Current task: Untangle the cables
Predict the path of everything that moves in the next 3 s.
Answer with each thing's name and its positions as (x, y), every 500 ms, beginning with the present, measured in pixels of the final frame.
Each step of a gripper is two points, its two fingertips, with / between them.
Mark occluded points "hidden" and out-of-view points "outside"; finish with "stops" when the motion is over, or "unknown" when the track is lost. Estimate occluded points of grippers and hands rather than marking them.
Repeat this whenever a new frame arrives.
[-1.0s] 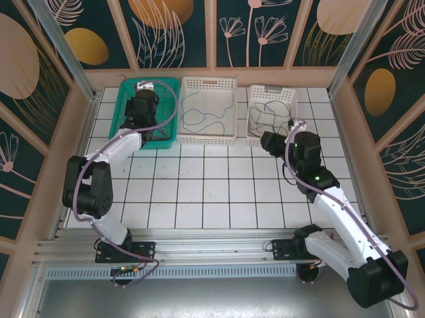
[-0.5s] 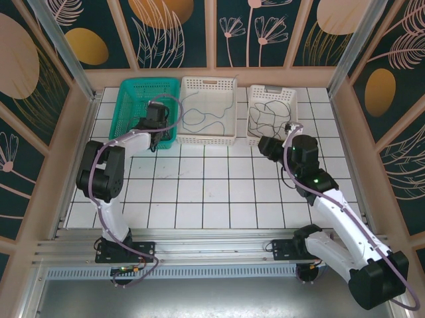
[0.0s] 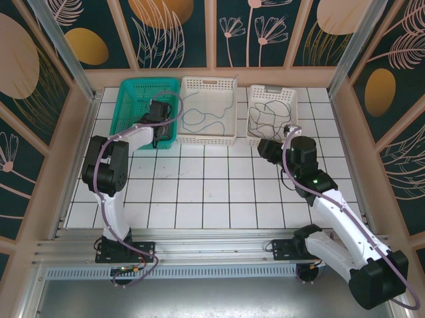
robot's left gripper: (154, 124)/(154, 124) (148, 125)/(160, 126) (137, 102)/(162, 102) (121, 118)/(147, 112) (115, 149)/(138, 140) (114, 151)/(138, 143) (109, 150)/(133, 143)
robot's right gripper: (261, 141)/(272, 143) (260, 143)/(272, 145) (259, 143)/(271, 145) (266, 138)/(287, 145) (298, 140)/(318, 153) (300, 142)/(322, 152) (290, 144)/(313, 149)

